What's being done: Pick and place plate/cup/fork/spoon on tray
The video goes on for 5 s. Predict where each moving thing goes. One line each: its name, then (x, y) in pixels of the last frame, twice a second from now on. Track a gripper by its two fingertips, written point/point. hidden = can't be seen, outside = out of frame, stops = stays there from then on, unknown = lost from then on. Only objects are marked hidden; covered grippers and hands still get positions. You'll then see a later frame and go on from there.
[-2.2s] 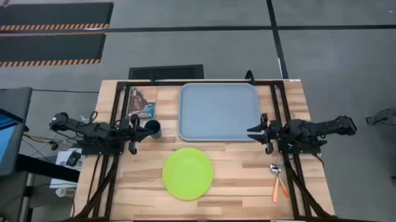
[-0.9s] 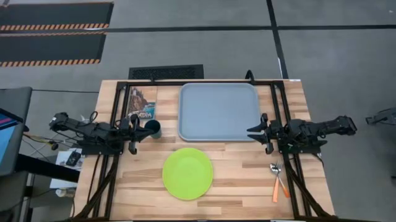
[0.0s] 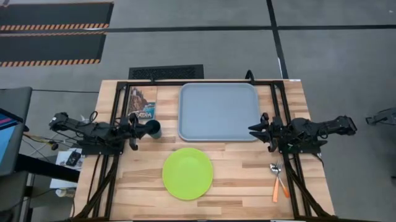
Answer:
spoon with orange handle: (280, 180) (280, 180) (280, 180) (280, 180) (280, 180) (280, 180) (280, 180) (280, 180) (281, 180) hidden (252, 139)
robot's left gripper: (153, 127)/(153, 127) (145, 110)/(145, 110) (138, 106)/(138, 108) (137, 99)/(136, 105) (154, 106)/(158, 113) (152, 103)/(156, 110) stops
robot's right gripper: (249, 133)/(248, 128) (260, 115)/(259, 110) (253, 120)/(253, 115) (274, 160)/(278, 155) (277, 178)/(286, 173) (271, 176)/(280, 171) (276, 177)/(285, 173) (275, 177)/(281, 174) (278, 175)/(279, 175) (275, 178)/(275, 178) (249, 131)/(250, 131)

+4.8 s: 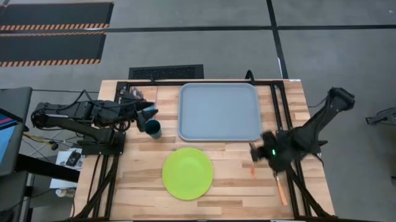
spoon with orange handle: (252, 159) (250, 125) (244, 114) (244, 113) (238, 115) (236, 117) stops
robot's right gripper: (250, 151)/(250, 150) (245, 115)/(245, 115) (241, 111)/(241, 111) (242, 109)/(243, 109) (242, 108)/(244, 108) (233, 109)/(235, 108) (225, 110)/(228, 106) (227, 107)/(229, 100) (225, 108)/(227, 102) stops

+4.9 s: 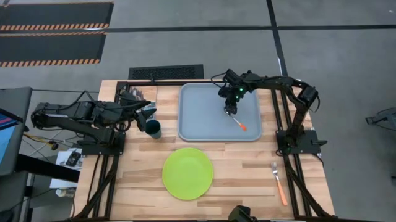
spoon with orange handle: (235, 118) (235, 118) (235, 118) (235, 118) (234, 118) (233, 118) (235, 115) (243, 111) stops
robot's right gripper: (224, 109)/(225, 103) (225, 109)/(225, 103) (225, 109)/(225, 103) (225, 109)/(225, 103) (225, 112)/(225, 107) (224, 109)/(224, 109) (228, 105)/(228, 105) (239, 99)/(239, 99) (242, 103)/(242, 103) (242, 102)/(243, 101) (242, 100)/(245, 99)

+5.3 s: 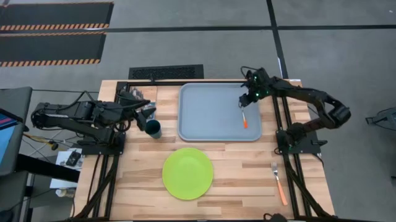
fork with peach handle: (279, 184) (279, 184) (279, 184) (279, 184) (279, 184) (279, 184) (278, 184) (273, 185) (256, 175) (245, 152) (241, 126)
robot's right gripper: (238, 101)/(241, 100) (230, 140)/(232, 138) (240, 163)/(245, 159) (270, 173)/(277, 170) (275, 178)/(283, 175) (275, 180)/(281, 178) (275, 179)/(276, 179) (272, 178)/(273, 178) (252, 172)/(252, 172) (238, 137)/(238, 137) (239, 107)/(239, 107)

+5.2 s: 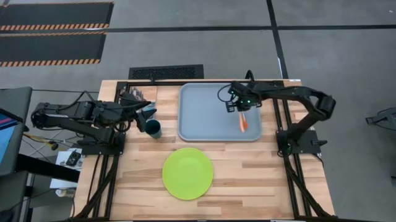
robot's right gripper: (238, 109)/(238, 109) (235, 108)/(235, 108) (235, 109)/(236, 108) (229, 110)/(234, 108) (224, 102)/(225, 101) (223, 98)/(223, 98) (223, 99)/(224, 99) (225, 99)/(226, 99) (227, 99)/(228, 98) (223, 105)/(224, 105) (220, 152)/(223, 146)

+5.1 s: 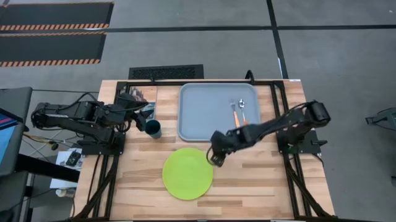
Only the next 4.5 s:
lime green plate: (187, 173) (187, 173) (187, 181) (191, 147) (202, 111) (202, 117) stops
robot's right gripper: (214, 155)/(218, 149) (205, 166)/(210, 161) (206, 165)/(206, 164) (205, 134)/(205, 133) (218, 100)/(218, 100) (218, 107)/(218, 107) (218, 108)/(220, 107) (219, 104)/(223, 103) (201, 113)/(203, 110) (167, 134)/(167, 128)

